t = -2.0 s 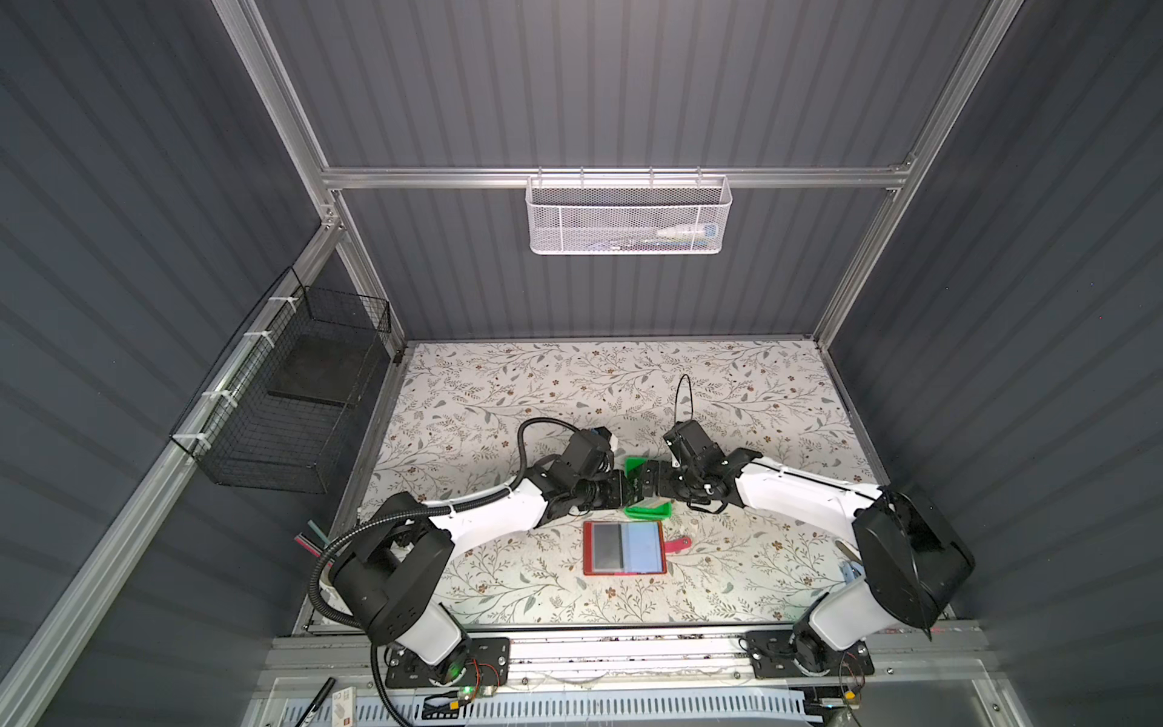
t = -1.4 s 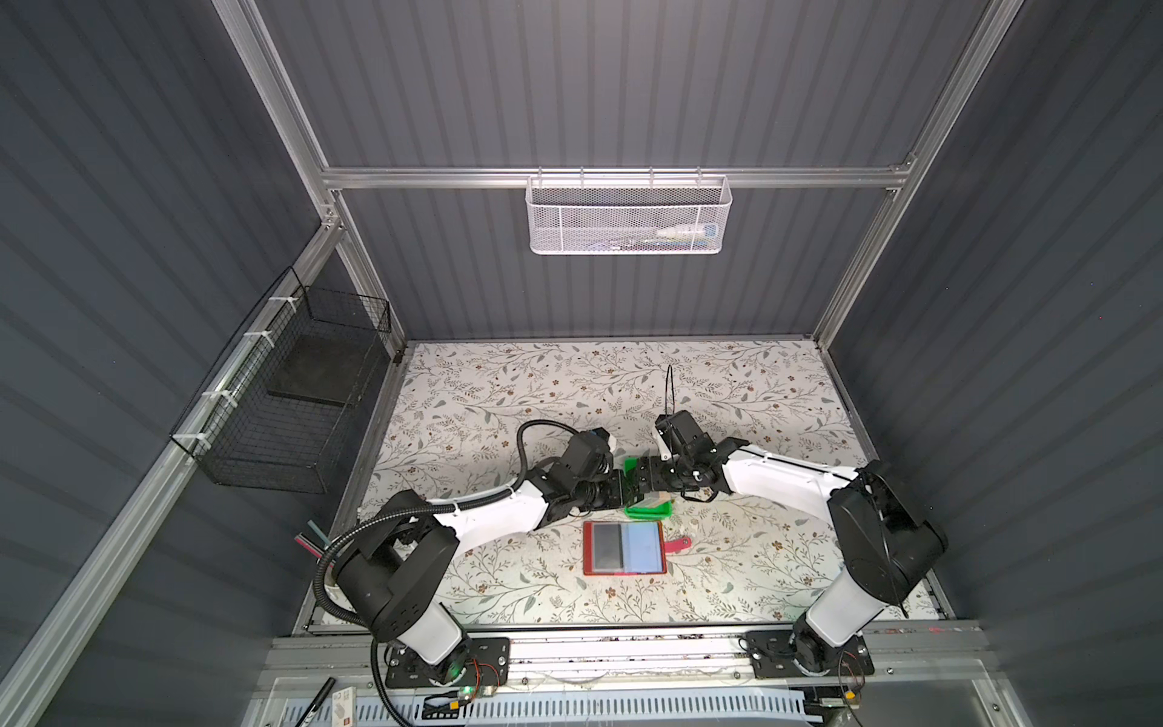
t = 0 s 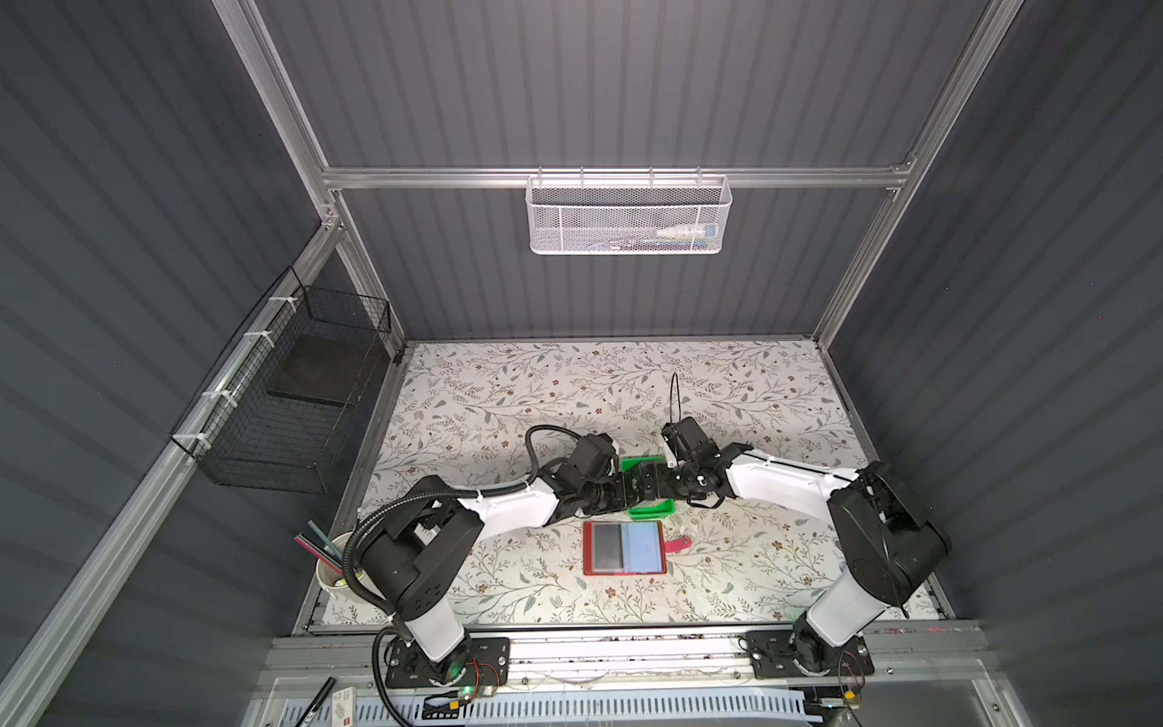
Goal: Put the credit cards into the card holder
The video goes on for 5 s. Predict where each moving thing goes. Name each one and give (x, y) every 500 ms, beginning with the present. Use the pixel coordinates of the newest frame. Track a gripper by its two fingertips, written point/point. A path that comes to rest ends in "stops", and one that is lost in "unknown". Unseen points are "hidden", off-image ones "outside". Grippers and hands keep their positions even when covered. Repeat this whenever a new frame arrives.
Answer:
robot's right gripper: (641, 484)/(674, 484) (648, 478)/(681, 478) (650, 477)/(683, 477) (655, 468)/(674, 469) (649, 474)/(658, 476) (650, 480)/(653, 480) (659, 478)/(659, 478) (666, 486)/(674, 488) (666, 489)/(694, 493) (655, 492)/(688, 497) (649, 491)/(682, 496)

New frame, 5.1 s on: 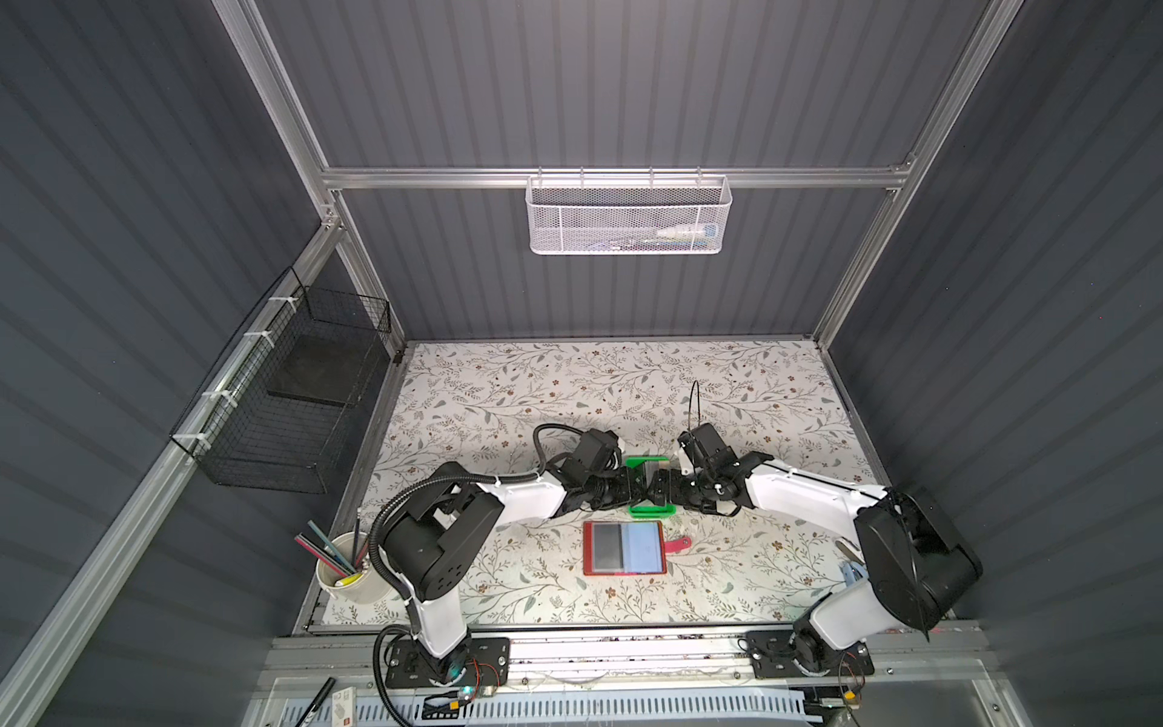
robot's right gripper: (648, 492)/(682, 497) (647, 488)/(681, 493) (651, 481)/(685, 486) (656, 476)/(690, 480) (656, 475)/(666, 477) (648, 481)/(654, 482) (651, 481)/(652, 481) (663, 476)/(663, 476) (673, 499)/(674, 499) (673, 506)/(673, 506) (669, 508)/(669, 508)

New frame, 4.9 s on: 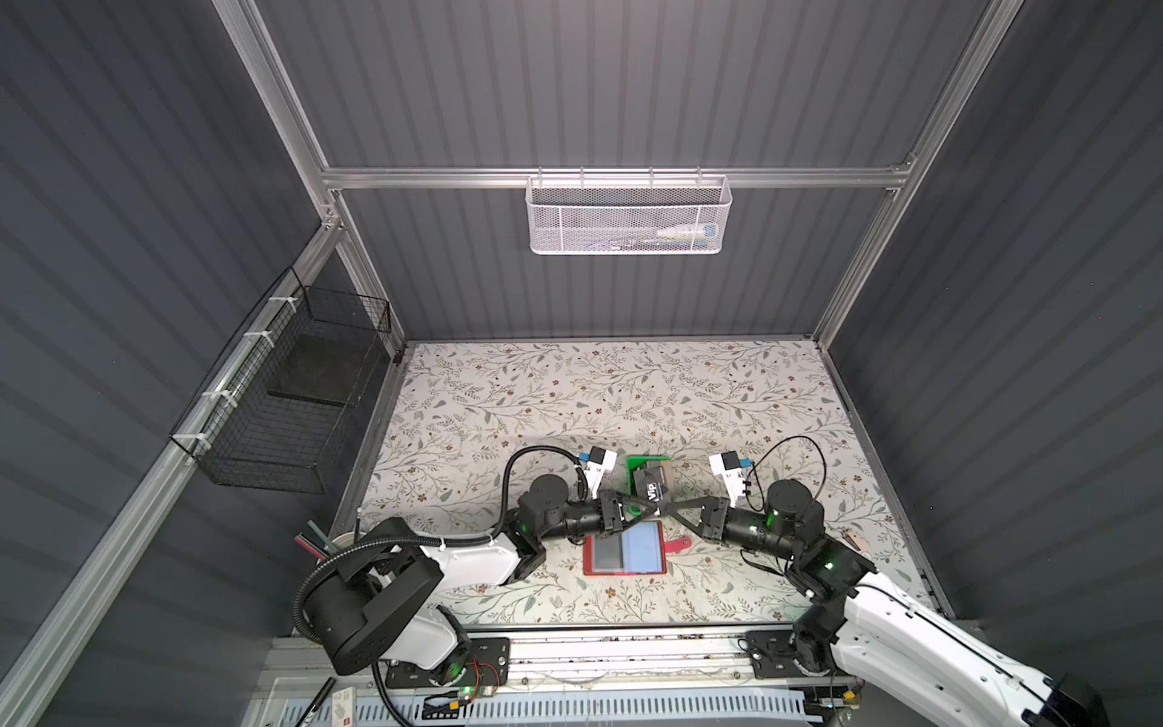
black credit card: (651, 487) (643, 486) (633, 495) (626, 520) (619, 527) (613, 535) (609, 541) stops
robot's left gripper: (653, 507)/(655, 506) (647, 498)/(647, 498) (635, 511)/(635, 511) (624, 536)/(625, 535) (615, 544)/(615, 544) (612, 551)/(612, 551) (613, 556)/(614, 556) stops
robot's right gripper: (669, 509)/(669, 509) (669, 505)/(675, 507) (675, 527)/(684, 528) (675, 535)/(685, 538) (664, 545)/(674, 547) (660, 552)/(666, 553) stops

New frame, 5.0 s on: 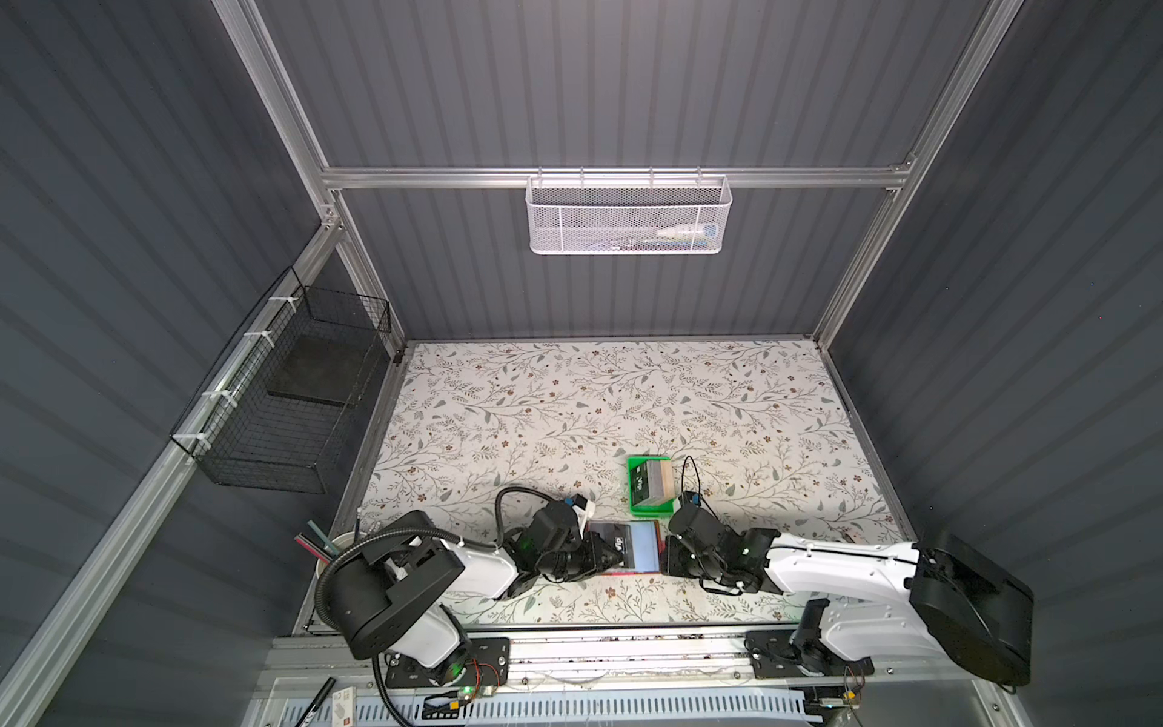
robot's right gripper: (661, 554)/(661, 554) (660, 553)/(660, 553) (660, 553)/(660, 553) (658, 552)/(658, 552) (658, 552)/(658, 552) (659, 552)/(659, 552) (655, 547)/(658, 547) (646, 551)/(652, 552) (643, 552)/(649, 553) (642, 549)/(648, 550) (633, 539)/(640, 539)

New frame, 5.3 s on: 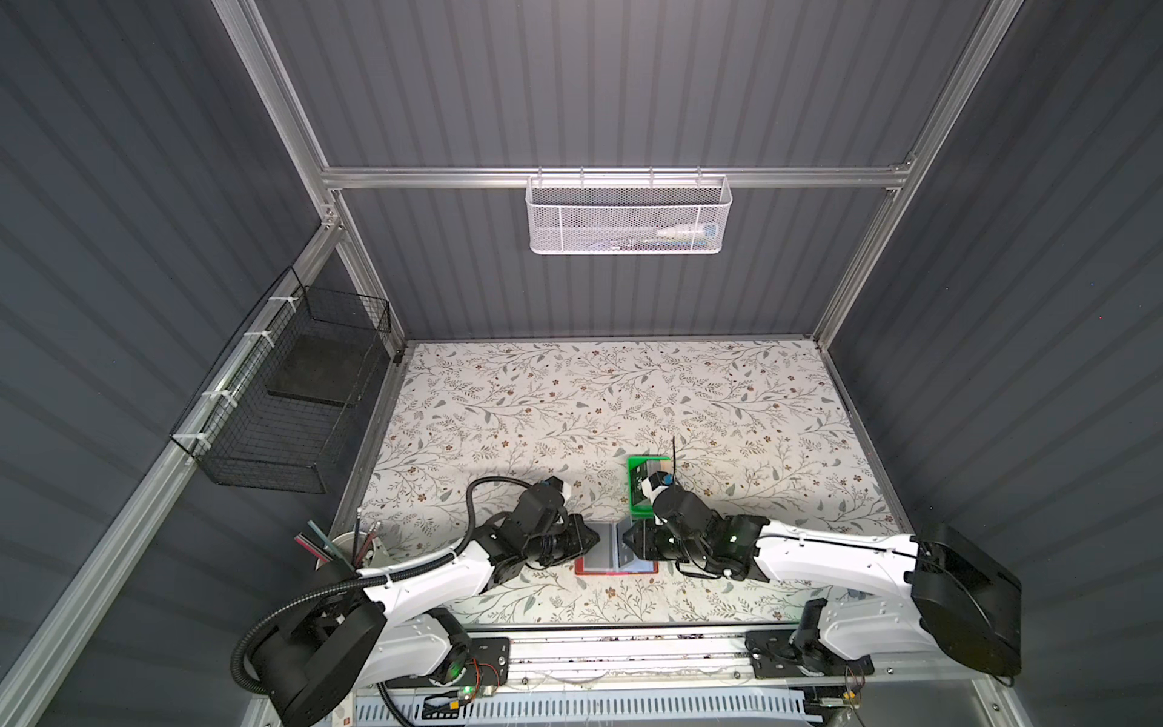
robot's left gripper: (595, 539)/(598, 538) (583, 538)/(587, 536) (577, 543)/(581, 541) (609, 502)/(613, 501) (633, 482)/(638, 481) (647, 473)/(651, 472) (648, 475)/(651, 474) (640, 476)/(642, 476) stops
robot's right gripper: (623, 536)/(632, 536) (600, 537)/(610, 536) (601, 527)/(612, 525) (654, 492)/(675, 494) (662, 482)/(701, 488) (667, 476)/(706, 485) (663, 479)/(693, 487) (651, 483)/(684, 490) (646, 485)/(680, 491) (648, 481)/(682, 486) (653, 478)/(688, 482)

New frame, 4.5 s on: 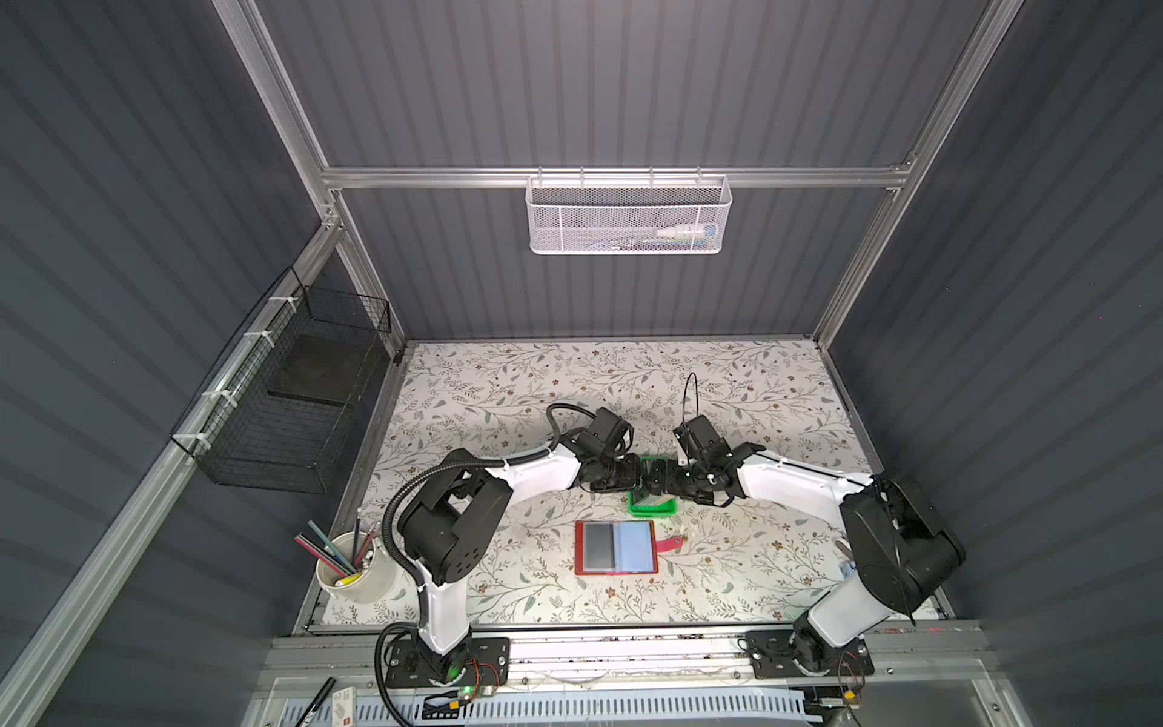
robot's left gripper: (635, 481)/(637, 481) (637, 482)/(640, 482) (640, 485)/(644, 484) (641, 485)/(645, 484) (642, 485)/(645, 484) (635, 486)/(640, 485) (620, 501)/(626, 499) (610, 525)/(616, 522) (622, 517)/(626, 513) (629, 515)/(632, 511) (639, 514)/(641, 513)
robot's right gripper: (648, 481)/(682, 486) (653, 478)/(688, 482) (656, 471)/(689, 476) (653, 476)/(665, 478) (651, 481)/(657, 482) (652, 480)/(652, 480) (664, 492)/(664, 492) (674, 507)/(674, 507) (668, 511)/(668, 511) (660, 509)/(660, 509) (658, 510)/(658, 510)

